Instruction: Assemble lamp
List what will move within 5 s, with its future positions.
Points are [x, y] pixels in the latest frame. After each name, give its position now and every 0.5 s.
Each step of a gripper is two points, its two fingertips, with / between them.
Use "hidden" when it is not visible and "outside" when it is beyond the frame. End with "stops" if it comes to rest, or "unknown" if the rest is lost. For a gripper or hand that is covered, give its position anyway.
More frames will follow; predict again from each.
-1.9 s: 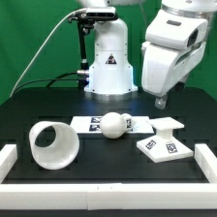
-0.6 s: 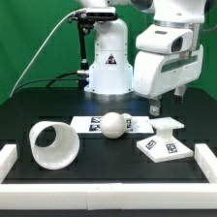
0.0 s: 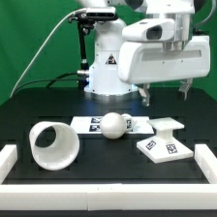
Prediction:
white lamp base: [165, 141] [165, 141] [168, 141] [169, 140] [166, 140] [169, 143] [173, 146] [181, 164] [187, 170] stops
gripper: [150, 105]/[178, 100] [150, 111]/[178, 106] [154, 130]/[182, 124] [156, 131]/[177, 126] [152, 130]/[176, 126] [159, 134]/[186, 131] [158, 135]/[185, 132] [166, 153]/[196, 150] [170, 160]/[204, 159] [165, 153]/[208, 152] [148, 114]/[190, 114]

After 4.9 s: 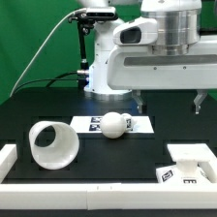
white lamp bulb: [117, 125] [117, 125] [117, 125] [117, 125] [117, 125] [117, 125] [117, 125] [117, 125] [134, 123] [140, 125] [141, 127]
gripper: [147, 113]/[189, 113] [147, 114]/[189, 114] [126, 112]/[162, 112] [113, 109]/[146, 110] [108, 108]/[139, 109] [95, 116]/[122, 119] [99, 124]/[126, 127] [101, 124]/[123, 127] [120, 122]/[145, 123] [128, 124]/[154, 124] [128, 128]/[153, 127]

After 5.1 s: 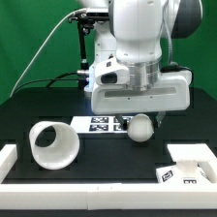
white lamp bulb: [141, 127] [139, 127] [136, 127] [133, 127] [133, 127] [134, 127] [135, 127] [134, 127] [135, 111] [153, 87] [164, 83]
gripper: [127, 129]/[152, 127] [123, 129]/[155, 127] [124, 125]/[157, 123] [114, 124]/[146, 123] [119, 122]/[150, 123] [117, 125]/[148, 126] [118, 126]/[148, 129] [119, 126]/[148, 129] [122, 113]/[149, 114] [137, 88]/[168, 86] [143, 78]/[177, 74]

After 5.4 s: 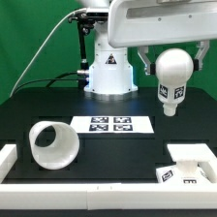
white lamp bulb: [174, 79] [180, 87] [186, 97] [187, 105] [188, 112] [189, 119] [189, 122] [189, 122] [189, 122] [190, 122] [192, 123]
gripper: [154, 74]/[190, 71] [164, 80]/[203, 77] [172, 87]/[208, 85] [170, 95]/[206, 93] [170, 106]/[205, 104] [171, 113]/[206, 112] [166, 112]/[209, 110] [167, 112]/[210, 108] [172, 114]/[208, 111] [171, 113]/[209, 115] [183, 111]/[207, 117]

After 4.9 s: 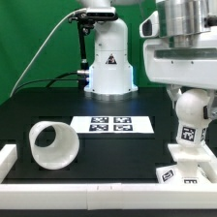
white lamp bulb: [193, 123] [190, 124] [193, 124] [191, 124] [188, 124] [186, 124] [188, 124] [190, 124] [190, 125] [192, 126] [189, 126]
gripper: [182, 111]/[209, 117] [178, 112]/[214, 116] [177, 115]/outside [172, 116]/[210, 111] [170, 115]/[203, 111] [166, 112]/[204, 115] [173, 110]/[201, 117] [165, 111]/[212, 113] [164, 113]/[210, 111] [170, 115]/[201, 107] [172, 114]/[201, 109]

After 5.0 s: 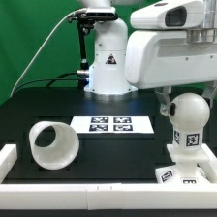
white lamp bulb: [189, 126] [188, 125] [186, 125] [186, 126] [188, 126] [188, 126] [188, 126] [187, 127] stops
gripper: [172, 114]/[201, 109] [169, 110]/[208, 112] [169, 108]/[205, 113] [176, 106]/[201, 115] [167, 106]/[212, 111] [166, 108]/[213, 109] [172, 111]/[206, 104] [173, 119]/[196, 109] [172, 117]/[197, 110] [170, 114]/[208, 114] [166, 112]/[206, 114]

